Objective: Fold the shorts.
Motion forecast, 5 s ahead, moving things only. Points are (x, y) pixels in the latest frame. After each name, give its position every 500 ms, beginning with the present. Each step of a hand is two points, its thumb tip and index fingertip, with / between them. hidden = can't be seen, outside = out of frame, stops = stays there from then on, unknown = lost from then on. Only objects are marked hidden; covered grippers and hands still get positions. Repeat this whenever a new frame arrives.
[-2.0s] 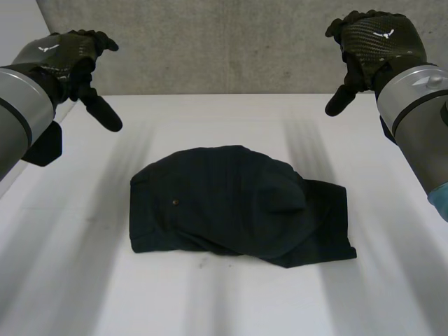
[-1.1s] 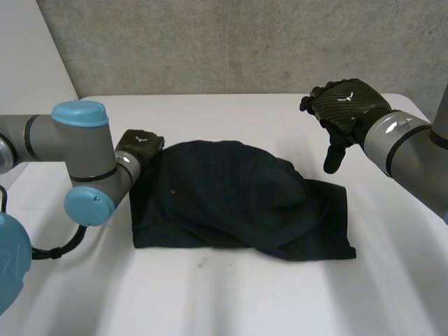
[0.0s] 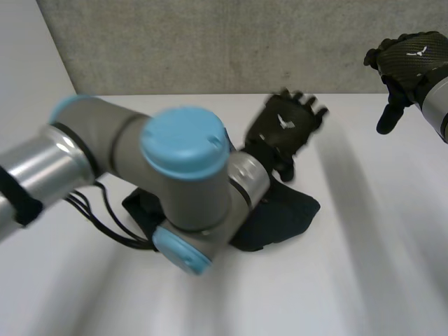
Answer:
dark shorts: (218, 192) (218, 192) (217, 192) (208, 187) (197, 188) (184, 201) (193, 222) (196, 220) (179, 167) (186, 129) (235, 192)
left robot hand: (288, 177)/(325, 111) (184, 206)/(202, 144) (216, 268)/(213, 210) (227, 218)/(232, 194) (213, 186)/(218, 166) (194, 151)/(204, 136) (207, 197)/(221, 163) (163, 226)/(169, 198) (154, 232)/(160, 213) outside (149, 155)/(165, 126)
right robot hand: (382, 131)/(366, 63) (333, 207)/(293, 162) (306, 220)/(289, 197) (295, 210)/(281, 185) (285, 202)/(270, 169) (283, 170)/(263, 103) (289, 216)/(279, 153) (260, 230)/(254, 184) (255, 232)/(246, 209) outside (310, 123)/(291, 96)

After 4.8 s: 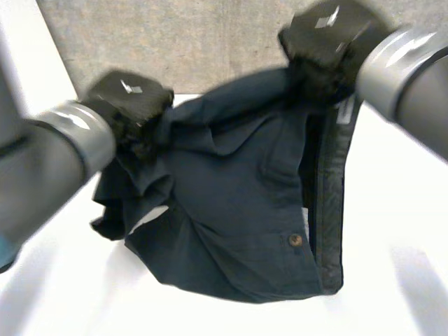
dark shorts: (234, 192) (236, 192) (238, 192) (238, 189) (238, 184) (239, 179) (243, 188) (245, 207) (245, 207) (245, 180) (245, 112)
left robot hand: (148, 153)/(165, 129) (150, 160)/(165, 120) (150, 188)/(164, 134) (147, 269)/(163, 214) (158, 236)/(171, 199) (160, 219)/(172, 198) (157, 225)/(171, 204) (156, 256)/(169, 232) (158, 276)/(173, 243) (160, 288)/(175, 250) outside
right robot hand: (308, 102)/(291, 78) (313, 156)/(290, 122) (319, 212)/(291, 170) (324, 256)/(296, 219) (318, 237)/(298, 212) (327, 218)/(311, 197) (338, 222)/(320, 200) (332, 252)/(312, 226) (329, 245)/(308, 218) (328, 240)/(307, 213) outside

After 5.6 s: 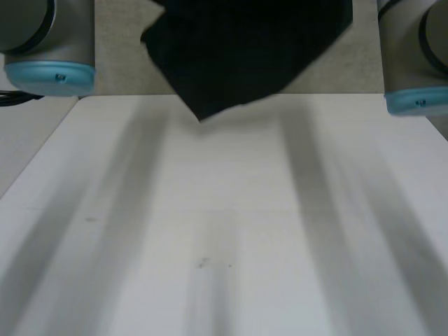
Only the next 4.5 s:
dark shorts: (245, 32) (237, 97) (229, 162) (221, 228) (223, 212) (225, 196) (227, 181) (227, 181) (241, 184) (270, 196)
left robot hand: outside outside outside (155, 228)/(171, 203) (162, 201)/(179, 171) (168, 175)/(187, 139) (175, 149)/(195, 106) (167, 199)/(180, 143) (157, 193)/(173, 126) (148, 155)/(162, 78)
right robot hand: outside outside outside (315, 242)/(295, 211) (306, 212)/(288, 176) (297, 183)/(280, 141) (288, 154)/(272, 106) (299, 210)/(287, 173) (314, 205)/(302, 178) (311, 171)/(290, 147)

